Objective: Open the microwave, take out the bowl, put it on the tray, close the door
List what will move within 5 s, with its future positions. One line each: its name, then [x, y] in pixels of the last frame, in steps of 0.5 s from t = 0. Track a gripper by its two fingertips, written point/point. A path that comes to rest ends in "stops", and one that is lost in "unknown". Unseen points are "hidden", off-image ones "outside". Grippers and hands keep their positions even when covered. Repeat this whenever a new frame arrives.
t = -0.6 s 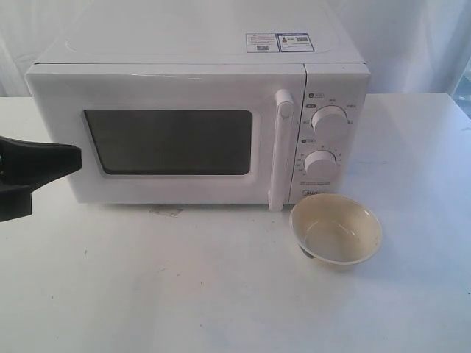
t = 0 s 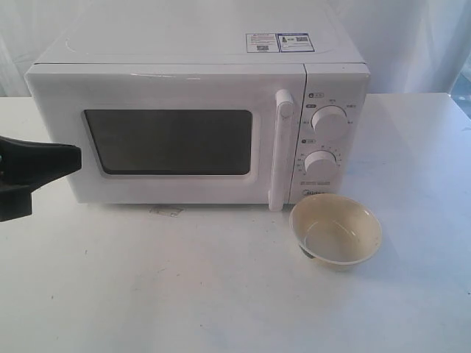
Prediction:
black robot gripper: [80, 150]/[80, 166] [62, 134]/[64, 153] [48, 122]/[51, 142] outside outside outside outside outside outside outside outside

